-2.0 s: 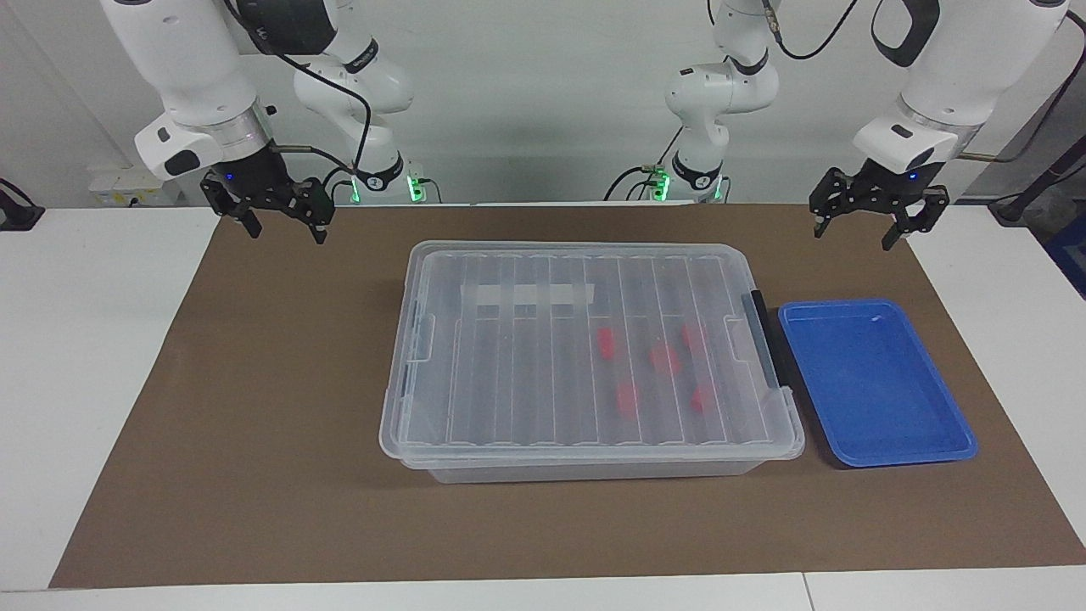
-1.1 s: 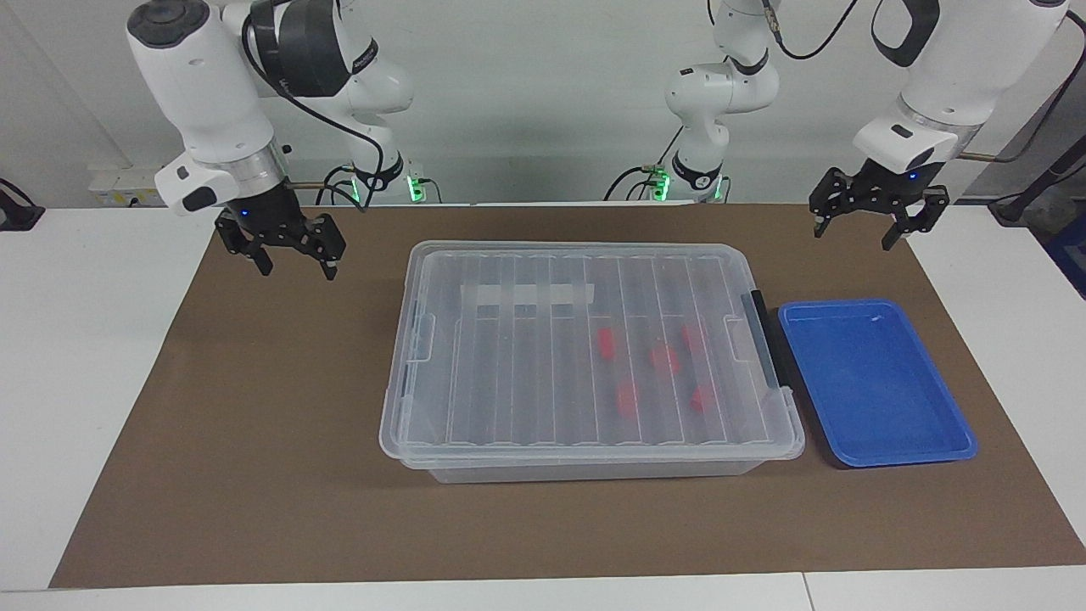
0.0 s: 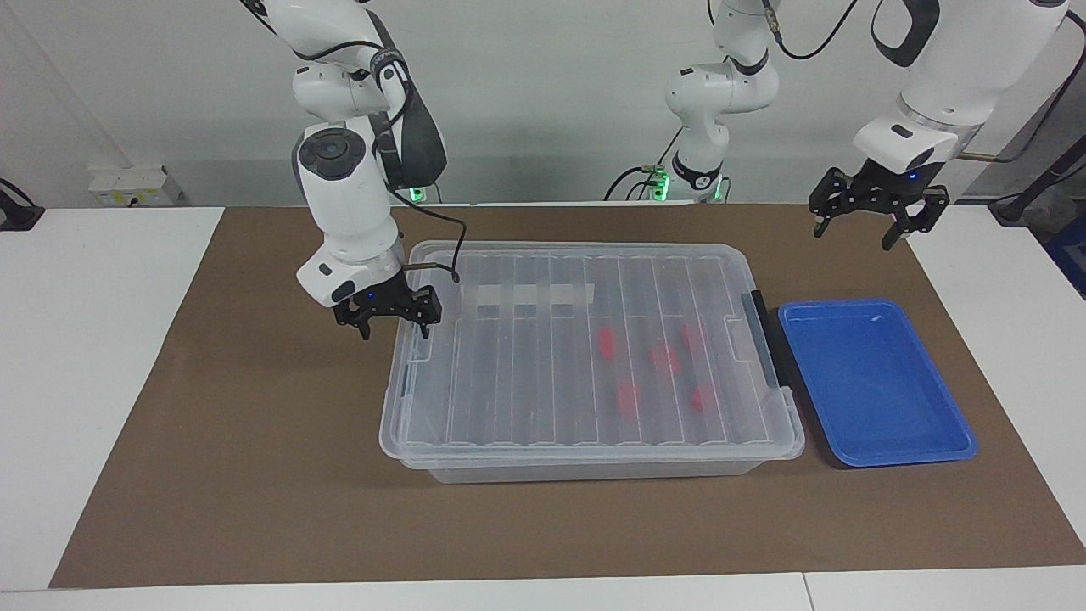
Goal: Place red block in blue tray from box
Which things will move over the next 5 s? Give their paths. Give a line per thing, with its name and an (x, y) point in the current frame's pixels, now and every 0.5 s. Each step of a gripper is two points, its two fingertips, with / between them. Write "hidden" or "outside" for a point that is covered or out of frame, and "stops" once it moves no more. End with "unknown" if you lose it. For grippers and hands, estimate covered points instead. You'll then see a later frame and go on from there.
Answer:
clear plastic box lid: (584, 350) (583, 350) (533, 350) (495, 348) (468, 348) (452, 348) (442, 348) stops
robot's left gripper: (823, 232)/(887, 243) (823, 232)/(887, 243) (823, 232)/(887, 243) (823, 232)/(887, 243) (823, 232)/(887, 243) (823, 232)/(887, 243) (823, 232)/(886, 243) (823, 273)/(877, 267) (716, 370)/(756, 351) (661, 383)/(697, 357) (659, 369)/(694, 343)
robot's right gripper: (369, 335)/(424, 335) (355, 332)/(409, 332) (308, 340)/(364, 335) (274, 343)/(331, 332) (250, 346)/(307, 329) (232, 346)/(289, 328) (226, 346)/(283, 327) (224, 345)/(281, 327) (250, 314)/(310, 309) (271, 278)/(331, 282) (257, 241)/(319, 248)

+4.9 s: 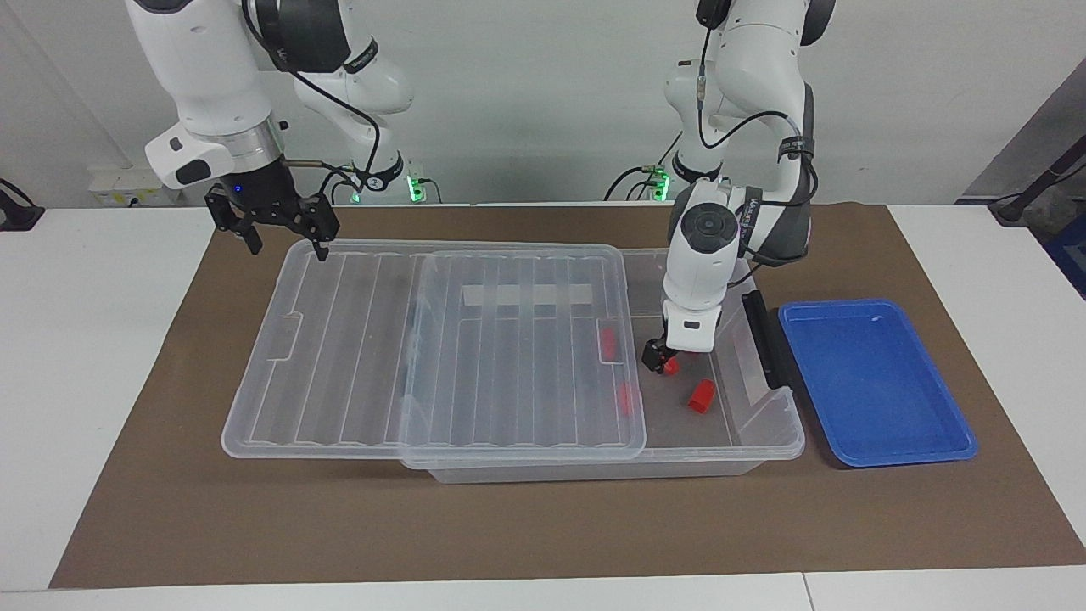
red block: (663, 358) (663, 358) (664, 358) (665, 360) (666, 360) (669, 360) (688, 355) (758, 315) (837, 296) (858, 336) (865, 363)
robot's left gripper: (662, 371)/(697, 345) (647, 368)/(683, 344) (647, 365)/(682, 344) (652, 366)/(683, 349) (651, 367)/(680, 353) (656, 367)/(672, 359) (674, 365)/(687, 358) (755, 310)/(771, 301) (838, 285)/(856, 279) (841, 338)/(856, 333) (860, 360)/(876, 357)
robot's right gripper: (260, 250)/(322, 257) (269, 236)/(328, 245) (277, 237)/(337, 246) (275, 237)/(335, 246) (269, 237)/(327, 247) (265, 227)/(325, 235) (265, 227)/(325, 235) (265, 227)/(325, 235) (266, 229)/(326, 238) stops

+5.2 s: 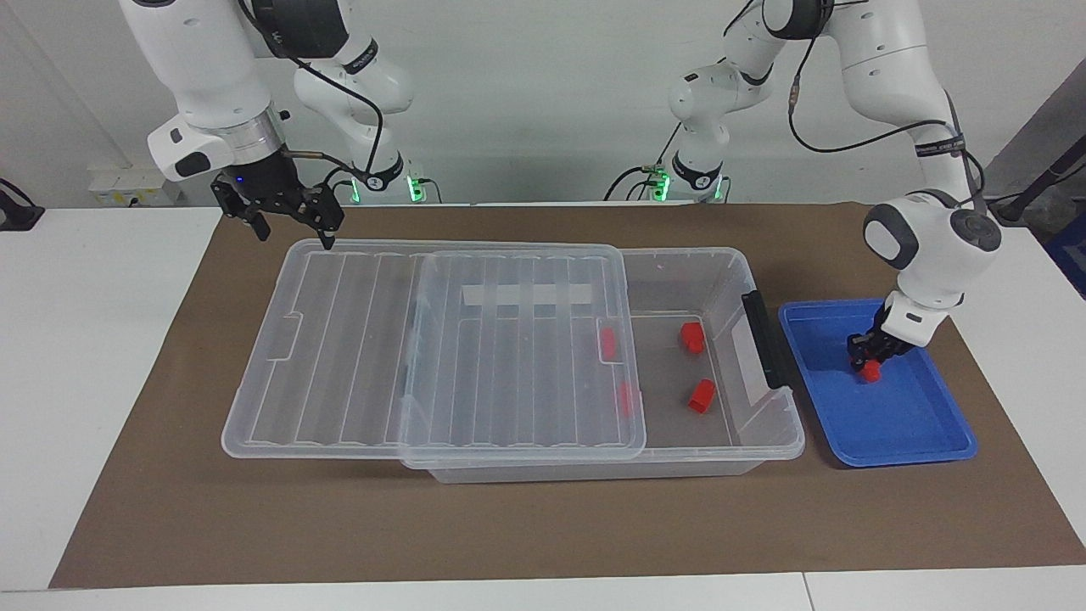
robot's left gripper: (861, 367)/(876, 364) (851, 379)/(867, 377) (852, 380)/(867, 377) (840, 382)/(873, 377) (857, 335)/(894, 332) (825, 301)/(877, 298) (830, 281)/(885, 279) (802, 254)/(858, 250) (806, 232)/(862, 228) stops
robot's right gripper: (268, 236)/(327, 244) (268, 237)/(328, 245) (268, 237)/(328, 245) (268, 238)/(328, 246) (268, 238)/(328, 246) (268, 238)/(327, 247) (264, 245)/(323, 253) (247, 269)/(300, 277) (234, 312)/(241, 313) (230, 341)/(231, 342) (244, 347)/(244, 347)

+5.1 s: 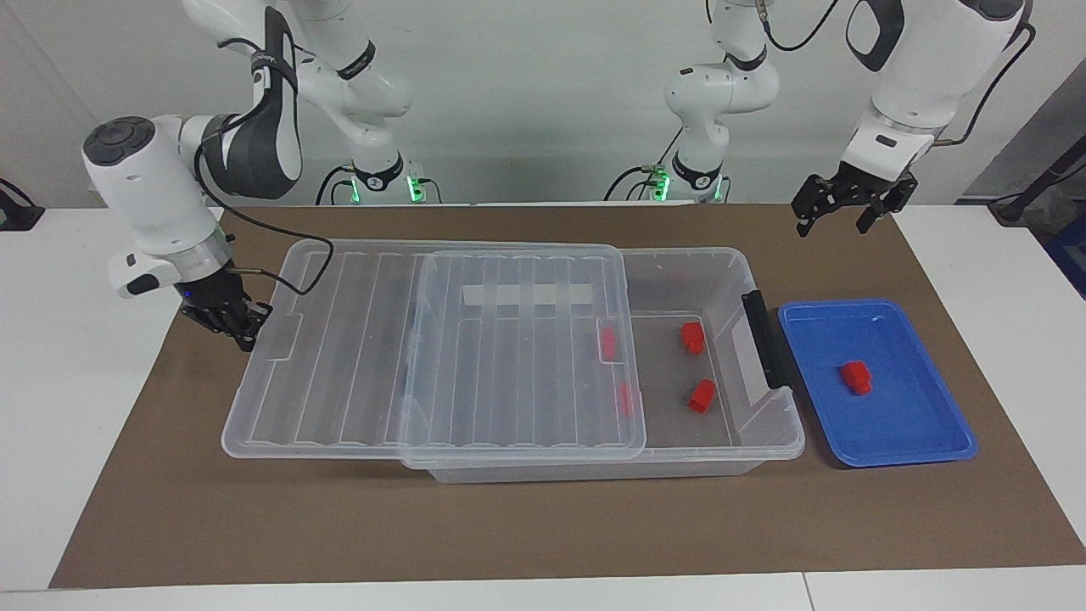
clear plastic box lid: (438, 348) (475, 348) (509, 348) (538, 349) (567, 350) (578, 350) (582, 350) stops
robot's right gripper: (249, 347)/(249, 347) (285, 344)/(285, 344) (321, 337)/(322, 337) (353, 329)/(354, 329) (379, 324)/(380, 324) (388, 322)/(389, 322) (394, 321)/(394, 321) (396, 320)/(396, 320) (400, 319)/(401, 319) (394, 318)/(395, 318) (352, 308)/(356, 307)

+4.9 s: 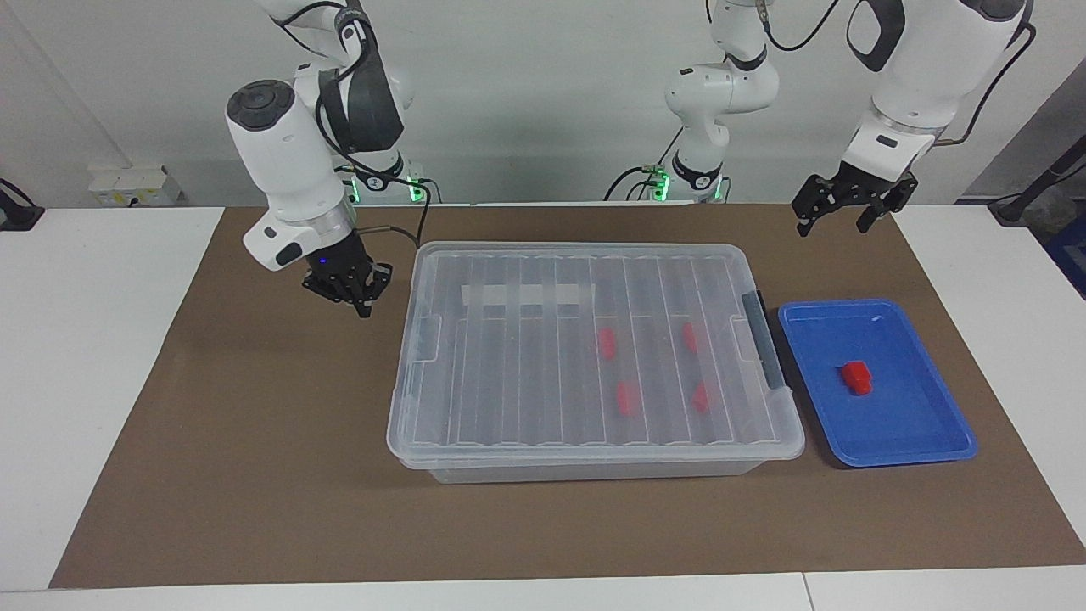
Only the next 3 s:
robot's right gripper: (366, 313)/(367, 313) (305, 277)/(344, 277) (266, 247)/(329, 250) (263, 242)/(327, 246) (259, 230)/(321, 236) stops

